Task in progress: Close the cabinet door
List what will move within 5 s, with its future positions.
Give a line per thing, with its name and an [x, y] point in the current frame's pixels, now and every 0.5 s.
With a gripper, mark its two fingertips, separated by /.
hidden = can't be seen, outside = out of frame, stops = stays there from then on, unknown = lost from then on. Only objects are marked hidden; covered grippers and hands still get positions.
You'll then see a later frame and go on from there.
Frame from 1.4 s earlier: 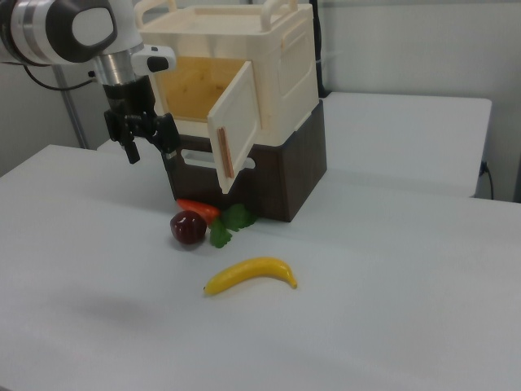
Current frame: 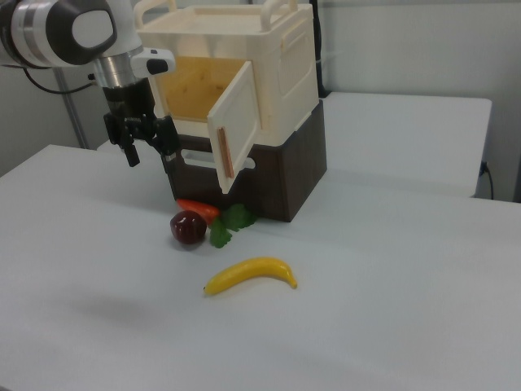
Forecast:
cream cabinet door: [234, 126] [234, 126] [234, 126] [234, 126] [234, 126] [232, 126] [221, 124] [210, 122] [207, 111] [205, 98] [204, 91]
gripper: [170, 171]/[138, 165] [160, 175]/[152, 174] [156, 174]/[155, 174] [152, 132]/[152, 132] [178, 100]/[178, 100] [252, 99]/[252, 99] [275, 144]/[275, 144] [244, 146]/[244, 146] [206, 122]/[205, 122] [207, 90]/[206, 90] [213, 83]/[212, 83]

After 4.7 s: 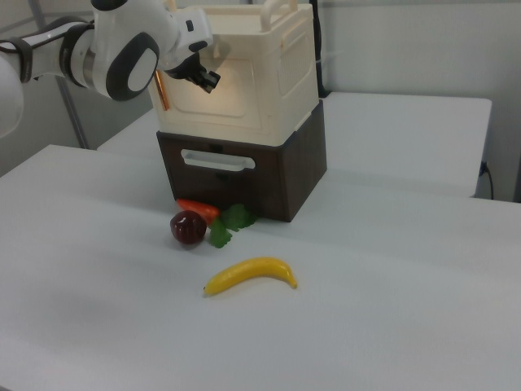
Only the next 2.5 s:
gripper: [210, 88]/[210, 88] [214, 88]/[214, 88] [197, 118]/[197, 118] [161, 160]/[161, 160] [149, 171]/[148, 171] [164, 170]/[138, 168]

